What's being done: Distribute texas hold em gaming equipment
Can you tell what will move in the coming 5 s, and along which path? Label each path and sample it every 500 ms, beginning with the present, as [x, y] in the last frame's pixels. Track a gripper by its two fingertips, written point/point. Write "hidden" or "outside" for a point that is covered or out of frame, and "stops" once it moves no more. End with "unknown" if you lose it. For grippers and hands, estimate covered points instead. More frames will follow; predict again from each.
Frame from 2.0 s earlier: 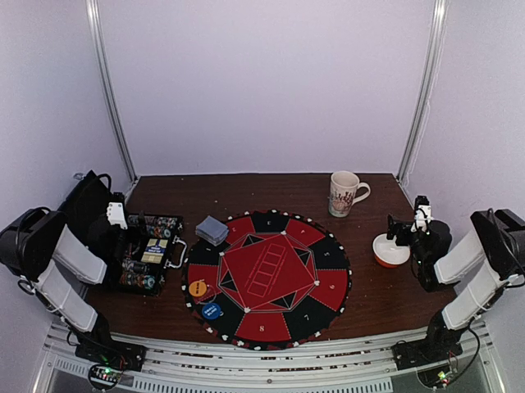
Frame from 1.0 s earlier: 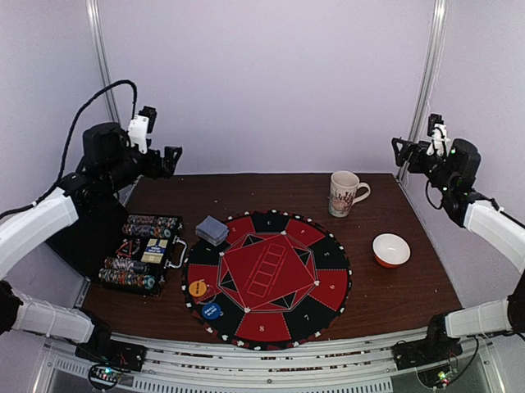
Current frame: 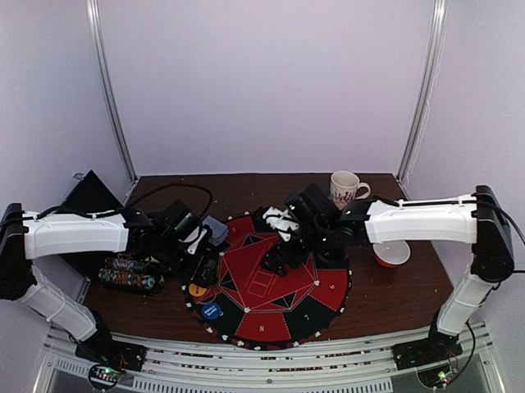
left gripper: [199, 286]/[213, 281] [195, 285]/[207, 282] [191, 286]/[203, 284] [192, 289]/[204, 286] [191, 292]/[204, 288] [190, 292]/[204, 289] [189, 293]/[203, 290] [186, 294]/[200, 289] [184, 294]/[196, 288] [183, 293]/[195, 287] [188, 294]/[202, 288]
right gripper: [262, 264]/[283, 276] [250, 279]/[270, 292] [241, 292]/[261, 305] [243, 296]/[264, 308] [244, 299]/[264, 311] [229, 307]/[250, 319] [215, 315]/[236, 327] [209, 315]/[231, 327] [204, 315]/[227, 327] [205, 314]/[228, 326] [216, 305]/[236, 314]

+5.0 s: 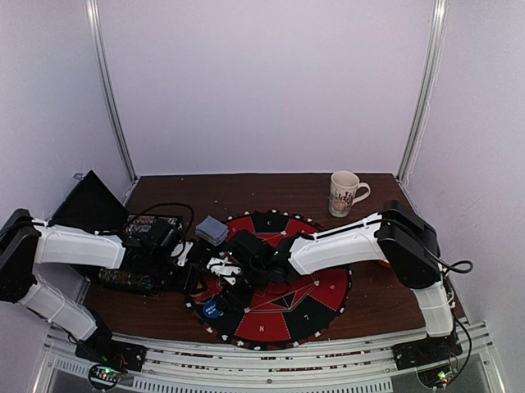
orange big blind button: [198, 288] [198, 289] [199, 290] [198, 288] [178, 288] [169, 288] [171, 274] [176, 270] [179, 266] [182, 251] [186, 226]
clear dealer button: [206, 293] [206, 293] [206, 293] [206, 293] hidden hidden [229, 249] [295, 233] [322, 250] [332, 256] [332, 256]
left gripper: [188, 294]/[202, 288] [188, 295]/[202, 289] [188, 294]/[200, 288] [191, 290]/[197, 285] [174, 288]/[177, 284] [165, 288]/[169, 284] [168, 273]/[171, 269] [173, 269]/[176, 266] [175, 265]/[178, 262] [178, 251]/[181, 248] [182, 226]/[184, 222]
right gripper: [216, 305]/[236, 314] [214, 302]/[234, 312] [209, 298]/[229, 308] [202, 298]/[223, 307] [196, 298]/[218, 307] [199, 299]/[216, 304] [219, 253]/[234, 261] [289, 232]/[302, 239] [314, 250]/[328, 257] [292, 264]/[314, 269] [231, 279]/[255, 286]

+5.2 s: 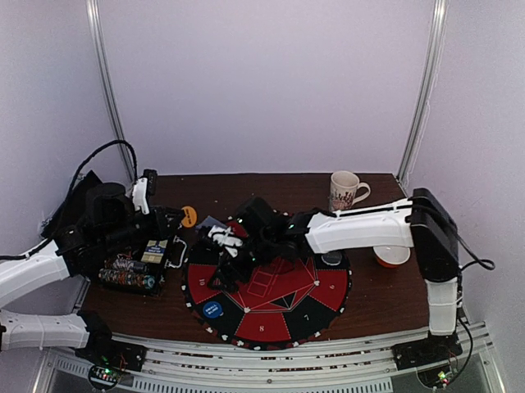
orange big blind button: [188, 216] [173, 225] [167, 229] [165, 231] [164, 231] [164, 231] [160, 229] [156, 227] [156, 227] [155, 228] [156, 232]
blue small blind button: [212, 309] hidden [212, 310] [212, 311] [212, 313] [214, 314] [214, 314] [215, 315] [220, 322] [228, 331] hidden
left gripper: [184, 217]/[185, 213] [169, 224]/[171, 221] [164, 229]/[166, 225] [162, 230]/[164, 227] [161, 230]/[164, 227] [160, 230]/[163, 227] [157, 229]/[159, 225] [153, 226]/[155, 223] [152, 226]/[155, 223] [152, 227]/[154, 224] [152, 230]/[155, 227]
right gripper: [208, 285]/[233, 292] [199, 311]/[225, 320] [202, 313]/[225, 320] [203, 313]/[225, 320] [203, 313]/[224, 319] [222, 315]/[243, 320] [222, 312]/[244, 316] [202, 306]/[225, 311] [221, 314]/[243, 318] [246, 326]/[269, 329] [234, 332]/[258, 335]

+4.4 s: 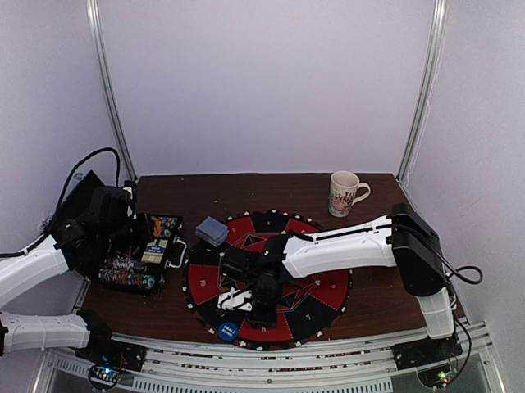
orange big blind button: [155, 227] [155, 231] [156, 234] [156, 235] [156, 235] [158, 235] [161, 237] [183, 256] [198, 280] stops
blue small blind button: [228, 331] hidden hidden [235, 311] [235, 311] [236, 311] [256, 323] [262, 331] stops
left gripper: [152, 226]/[154, 223] [152, 229]/[155, 226] [153, 233]/[155, 230] [153, 233]/[155, 230] [153, 233]/[155, 230] [154, 234]/[157, 231] [157, 236]/[160, 233] [179, 254]/[182, 251] [194, 269]/[199, 264] [183, 228]/[191, 222] [137, 277]/[153, 277]
right gripper: [249, 325]/[272, 327] [237, 330]/[260, 334] [226, 336]/[249, 340] [241, 318]/[265, 320] [211, 302]/[234, 307] [222, 306]/[245, 310] [247, 313]/[269, 320] [268, 316]/[291, 323] [268, 300]/[292, 308] [263, 286]/[291, 295] [270, 278]/[300, 283]

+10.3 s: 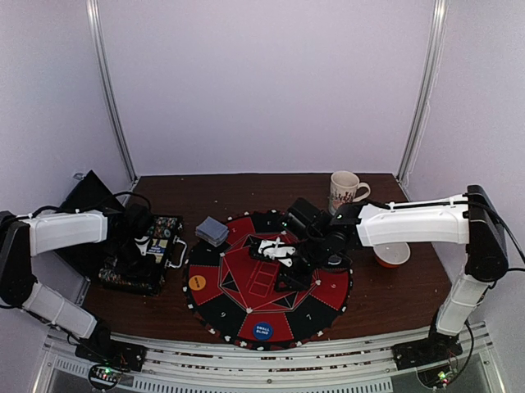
green and white poker chip stack: [149, 282] [155, 272] [195, 224] [212, 208] [222, 199] [221, 200] hidden hidden hidden hidden hidden
left gripper: [139, 281]/[153, 282] [147, 272]/[160, 272] [191, 228]/[197, 221] [212, 212]/[215, 204] [226, 204]/[227, 195] [227, 206]/[228, 197] [241, 221]/[243, 212] [273, 255]/[276, 247] [275, 256]/[277, 248] [276, 257]/[279, 249] [274, 247]/[278, 236]
right gripper: [275, 290]/[305, 290] [272, 281]/[303, 283] [260, 238]/[291, 248] [251, 230]/[279, 239] [244, 229]/[269, 235] [244, 227]/[271, 232] [252, 234]/[281, 242] [278, 260]/[304, 269] [282, 263]/[307, 270] [286, 266]/[310, 271] [291, 269]/[312, 275]

